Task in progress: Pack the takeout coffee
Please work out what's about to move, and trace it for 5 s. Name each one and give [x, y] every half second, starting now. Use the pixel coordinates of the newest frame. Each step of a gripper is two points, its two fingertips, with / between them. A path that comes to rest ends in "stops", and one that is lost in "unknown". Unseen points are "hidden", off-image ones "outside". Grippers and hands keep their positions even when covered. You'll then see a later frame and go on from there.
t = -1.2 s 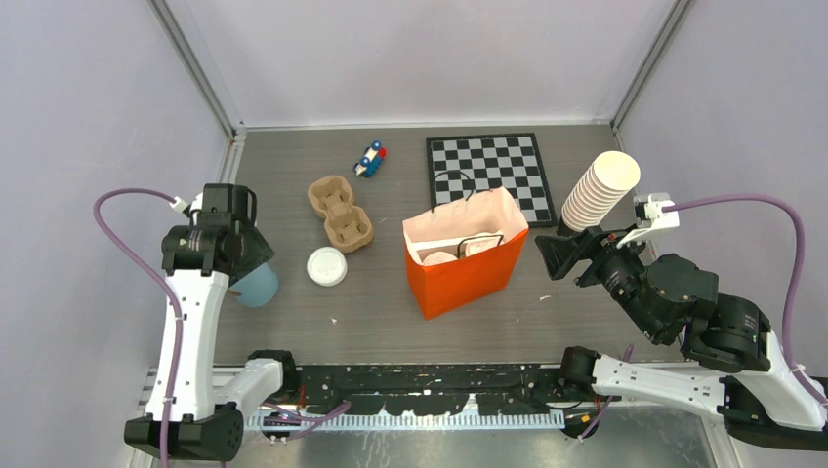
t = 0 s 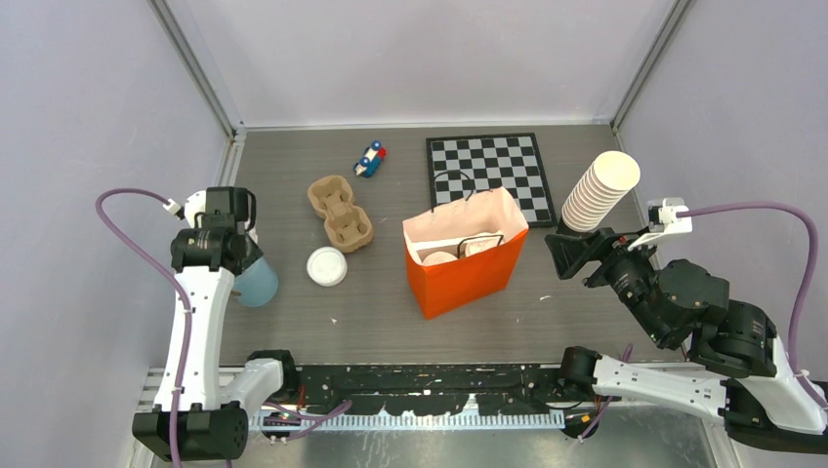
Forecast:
white paper-wrapped straw: hidden hidden hidden [237, 240] [231, 232] [238, 208] [290, 159] [366, 112] [441, 179] [462, 212] [460, 225]
robot's left gripper: [227, 272]/[244, 259] [225, 272]/[239, 261] [231, 270]/[235, 267] [224, 255]/[225, 254] [207, 244]/[208, 244] [202, 221]/[203, 220] [263, 167]/[263, 166] [302, 134]/[303, 134] [401, 188]/[402, 188] [409, 205]/[409, 205] [425, 223]/[428, 223]
robot's right gripper: [545, 234]/[580, 232] [547, 234]/[582, 231] [548, 235]/[583, 233] [548, 235]/[584, 232] [540, 228]/[578, 224] [546, 214]/[586, 210] [531, 208]/[573, 204] [536, 207]/[577, 204] [542, 206]/[582, 204] [555, 205]/[595, 205] [557, 209]/[596, 209]

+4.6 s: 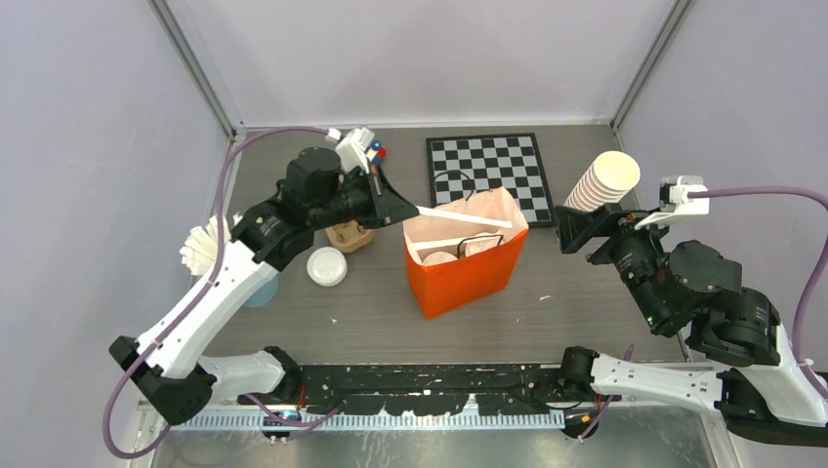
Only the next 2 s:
white paper-wrapped straw: [463, 217] [459, 228] [457, 234] stops
robot's left gripper: [417, 210]/[417, 210] [417, 222]/[428, 222] [362, 182]/[405, 188] [308, 208]/[351, 213] [305, 212]/[348, 217]
robot's right gripper: [554, 206]/[594, 205] [557, 209]/[597, 210] [522, 216]/[567, 212] [518, 217]/[561, 218] [545, 215]/[585, 219]

